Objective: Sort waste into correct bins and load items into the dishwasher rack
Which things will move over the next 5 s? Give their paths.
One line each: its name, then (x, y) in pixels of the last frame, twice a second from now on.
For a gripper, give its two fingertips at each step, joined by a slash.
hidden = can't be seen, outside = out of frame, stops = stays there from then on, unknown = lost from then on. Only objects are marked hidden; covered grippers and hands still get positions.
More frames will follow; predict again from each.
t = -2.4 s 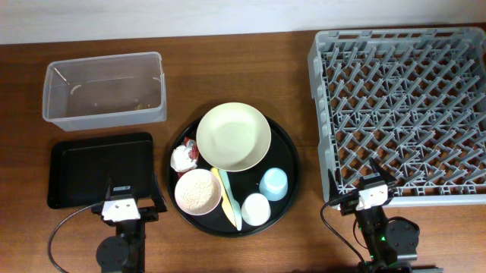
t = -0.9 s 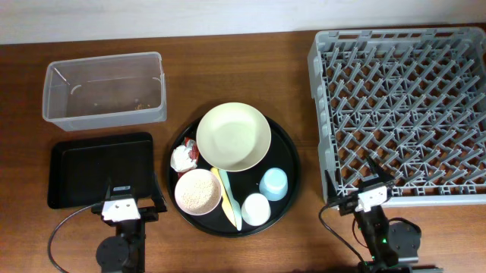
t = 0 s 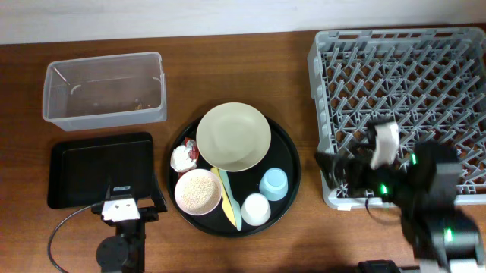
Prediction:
light blue cup: (273, 184) (274, 185) (275, 187) (275, 187) (275, 187) (275, 187) hidden hidden hidden hidden (425, 118)
robot's right gripper: (316, 151)/(346, 143) (260, 169)/(293, 164) (265, 174)/(294, 171) (264, 180)/(296, 176) (260, 185)/(290, 181) (264, 185)/(289, 182) (272, 183)/(295, 179) (290, 146)/(318, 142) (405, 110)/(434, 122) (436, 104)/(457, 122) (422, 107)/(442, 124)

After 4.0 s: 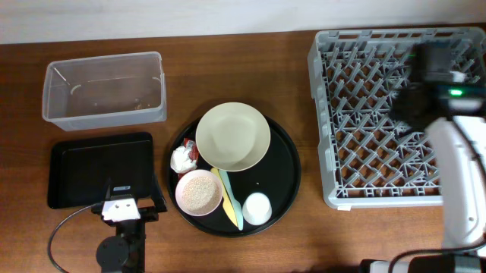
robot's right gripper: (405, 110)/(434, 122) (436, 104)/(457, 122) (422, 107)/(442, 124) (423, 105)/(443, 122) (425, 100)/(445, 117) (427, 109)/(448, 127) (424, 111)/(446, 129) (418, 105)/(444, 126) (300, 130)/(333, 125) (239, 210)/(265, 186) (246, 215)/(272, 191)

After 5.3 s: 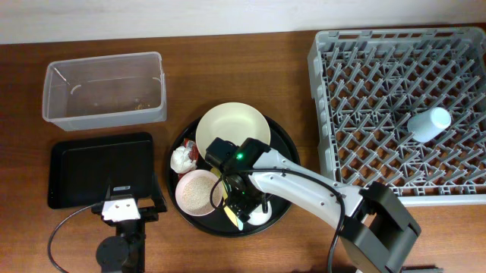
white cup: (257, 209) (257, 209) (259, 196) (352, 145) (439, 118) (473, 122) (471, 126) (469, 128) (468, 125) stops
robot's right gripper: (244, 214)/(268, 193) (247, 218)/(269, 198) (248, 205)/(267, 189) (334, 117)/(362, 119) (450, 104)/(474, 123) (483, 108)/outside (470, 115)/outside (464, 122)/(484, 143) (470, 111)/outside (472, 109)/outside (468, 101)/outside

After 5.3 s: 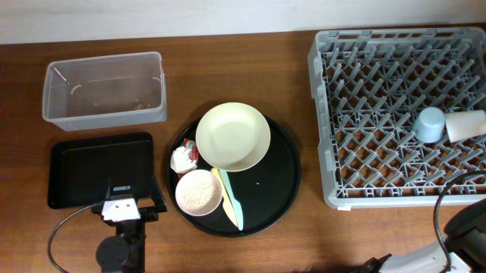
light blue cup: (429, 124) (429, 124) (429, 124) (429, 124) (429, 124) (428, 124) (411, 116) (393, 106) (385, 102) stops
white cup: (465, 126) (465, 127) (464, 127) (464, 128) (462, 135) (460, 135) (443, 127) (425, 118) (416, 114) stops
large cream plate: (233, 136) (233, 136) (233, 136) (233, 136) (233, 136) (233, 136) (224, 136) (215, 135) (210, 134) stops
grey dishwasher rack: (406, 117) (406, 117) (406, 117) (406, 117) (406, 117) (406, 117) (394, 109) (381, 101) (375, 98) stops
round black tray: (234, 173) (234, 173) (234, 173) (234, 173) (234, 173) (234, 173) (226, 172) (217, 170) (213, 170) stops
rectangular black tray: (101, 170) (101, 170) (101, 170) (101, 170) (101, 170) (101, 170) (97, 170) (92, 170) stops
pink bowl of rice: (199, 193) (199, 193) (199, 193) (199, 193) (199, 193) (199, 193) (193, 194) (187, 194) stops
yellow plastic knife: (226, 198) (226, 198) (226, 198) (226, 198) (226, 198) (226, 198) (220, 197) (214, 197) stops
teal plastic knife: (232, 199) (232, 199) (232, 199) (232, 199) (232, 199) (232, 199) (228, 198) (223, 196) stops
crumpled white napkin: (182, 159) (182, 159) (182, 159) (182, 159) (182, 159) (182, 159) (174, 162) (165, 164) (161, 165) stops
red wrapper: (189, 155) (189, 155) (189, 155) (189, 155) (189, 155) (189, 155) (181, 157) (171, 159) (167, 160) stops
robot's right gripper: outside (477, 107)/outside (468, 111)/(482, 136) (472, 112)/outside (471, 115)/outside (467, 118)/(483, 140) (415, 85)/(435, 99) (423, 102)/(449, 123) (413, 105)/(440, 125) (412, 104)/(437, 121) (419, 109)/(438, 124)

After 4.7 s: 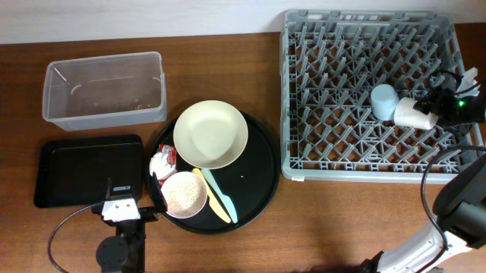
white cup: (415, 114) (416, 114) (415, 116) (424, 114) (433, 113) (440, 117) (436, 126) (433, 135) stops
robot's right gripper: (414, 106)/(435, 121) (427, 109)/(447, 125) (417, 108)/(430, 121) (425, 109)/(434, 121) (441, 104)/(456, 116) (441, 107)/(462, 119) (438, 108)/(459, 120) (427, 103)/(455, 121) (382, 108)/(394, 113) (376, 99)/(386, 103) (372, 102)/(374, 103)

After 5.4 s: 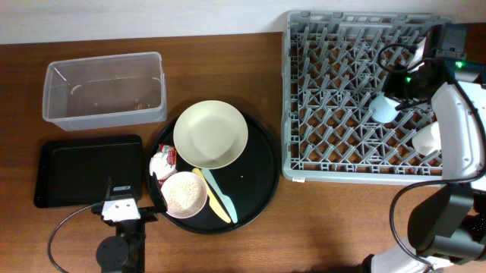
light blue cup: (384, 108) hidden (392, 105) hidden hidden hidden (396, 104) stops
white cup: (432, 137) (432, 137) hidden (444, 130) stops
large cream plate: (210, 134) (210, 134) (210, 134) (210, 134) (210, 134) (210, 134) (210, 134) (210, 134) (230, 116) (251, 98) (263, 87)
robot's right gripper: (385, 89)/(392, 92) (359, 121)/(364, 123) (377, 152)/(378, 153) (351, 140)/(355, 142) (332, 130)/(342, 132) (284, 122)/(306, 118) (243, 137)/(258, 137) (242, 137)/(254, 138) (247, 139)/(248, 139) (268, 125)/(268, 125) (343, 31)/(343, 31)

